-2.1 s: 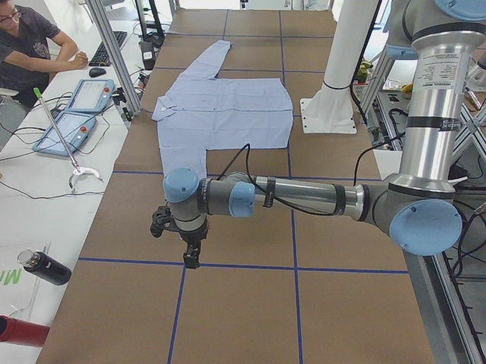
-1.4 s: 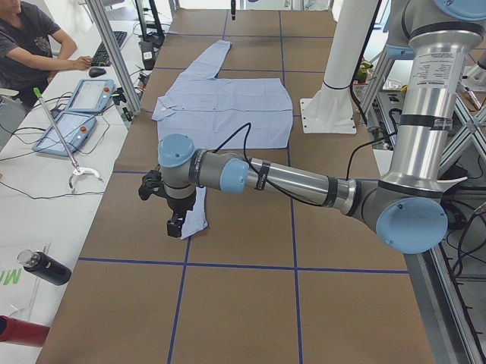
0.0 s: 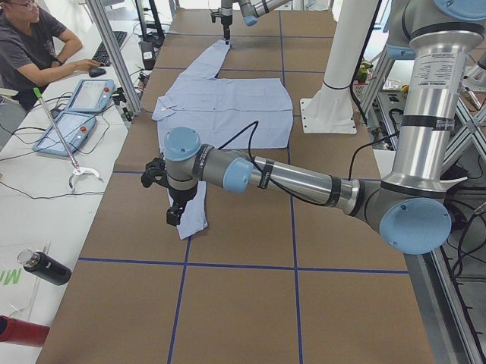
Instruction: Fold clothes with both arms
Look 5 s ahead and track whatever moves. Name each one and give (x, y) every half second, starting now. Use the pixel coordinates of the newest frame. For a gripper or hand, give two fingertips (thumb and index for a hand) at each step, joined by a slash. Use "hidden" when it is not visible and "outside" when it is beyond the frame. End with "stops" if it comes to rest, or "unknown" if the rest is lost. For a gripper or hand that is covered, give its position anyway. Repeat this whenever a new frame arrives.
robot's right gripper: (228, 45)/(227, 39) (229, 45)/(228, 40) (229, 45)/(229, 41) (228, 43)/(227, 42) (220, 37)/(220, 37) (207, 33)/(206, 33) (194, 44)/(194, 44) (191, 63)/(191, 62) (191, 81)/(191, 81) (192, 100)/(192, 100) (197, 114)/(192, 104)

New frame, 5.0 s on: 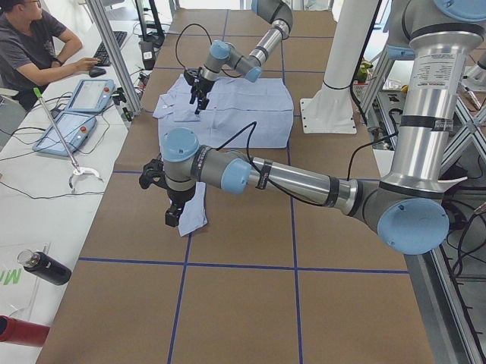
robot's left gripper: (175, 223)/(188, 200) (174, 222)/(186, 198) (174, 222)/(186, 199) (175, 222)/(185, 199) (175, 223)/(186, 200) (175, 224)/(185, 200) (175, 224)/(185, 200) (175, 226)/(185, 202) (174, 228)/(184, 203) (172, 228)/(182, 204) (173, 229)/(179, 207)
robot's right gripper: (196, 114)/(192, 104) (196, 113)/(192, 103) (190, 110)/(191, 101) (190, 114)/(193, 105) (189, 117)/(192, 107) (191, 120)/(193, 110) (190, 123)/(192, 113) (187, 124)/(189, 115) (189, 131)/(190, 122) (193, 121)/(195, 111) (201, 93)/(203, 82)

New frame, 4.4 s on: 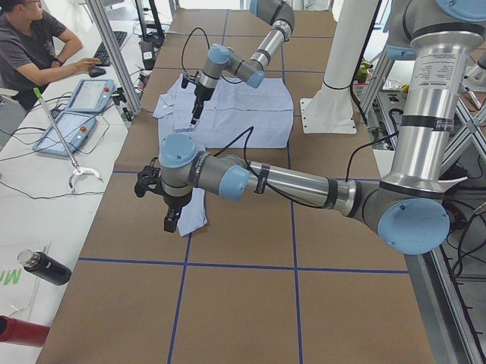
robot's left gripper: (173, 228)/(182, 203) (172, 229)/(179, 206) (180, 230)/(182, 208) (182, 234)/(183, 214) (185, 235)/(187, 219) (187, 235)/(188, 221) (187, 235)/(189, 221) (186, 235)/(187, 222) (184, 237)/(185, 224) stops
robot's right gripper: (192, 125)/(193, 115) (200, 98)/(202, 87) (209, 70)/(210, 58) (217, 54)/(216, 44) stops

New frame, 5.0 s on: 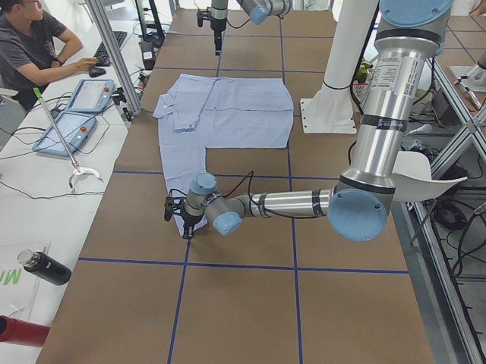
robot's left gripper: (185, 237)/(186, 227) (186, 238)/(186, 229) (186, 238)/(186, 230) (186, 237)/(186, 230) (186, 236)/(186, 229) (186, 236)/(186, 230) (186, 234)/(186, 230) (186, 232)/(186, 231) (182, 222)/(182, 222) (168, 191)/(168, 191) (156, 136)/(156, 136)
robot's right gripper: (218, 56)/(217, 45) (218, 56)/(217, 45) (218, 56)/(217, 46) (219, 56)/(218, 46) (219, 56)/(218, 46) (219, 56)/(218, 46) (219, 56)/(218, 45) (219, 56)/(218, 45) (219, 55)/(218, 45) (222, 52)/(221, 42) (226, 43)/(226, 33)

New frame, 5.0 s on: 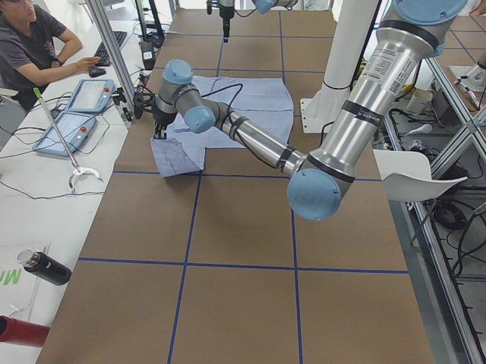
robot's left gripper: (156, 140)/(156, 140) (170, 97)/(170, 97) (175, 70)/(175, 69) (179, 54)/(179, 54) (183, 54)/(183, 54) (191, 67)/(191, 66) (208, 80)/(208, 80) (217, 75)/(215, 69) (200, 91)/(196, 74) (163, 111)/(160, 94) (150, 130)/(148, 115)

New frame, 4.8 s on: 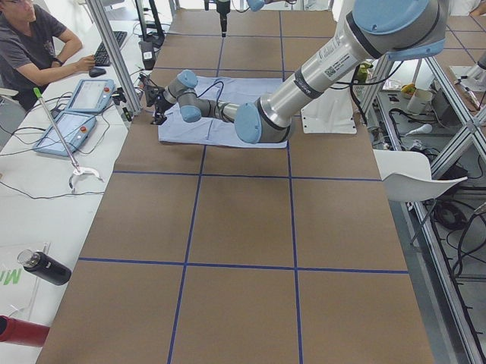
human hand on the right: (90, 60)/(96, 56) (92, 61)/(99, 58) stops
robot's left gripper: (152, 123)/(149, 107) (156, 139)/(154, 124) (164, 142)/(162, 129) (159, 143)/(158, 132) (159, 143)/(158, 133) (161, 142)/(160, 135) (158, 139)/(158, 139) (153, 144)/(153, 143) (150, 137)/(149, 132) (163, 135)/(162, 119) (188, 138)/(188, 120)
robot's right gripper: (225, 38)/(224, 29) (225, 38)/(224, 30) (224, 40)/(223, 31) (224, 40)/(223, 31) (224, 40)/(223, 32) (224, 40)/(223, 32) (224, 40)/(223, 32) (223, 41)/(223, 32) (223, 41)/(223, 33) (230, 45)/(230, 39) (245, 58)/(245, 53)

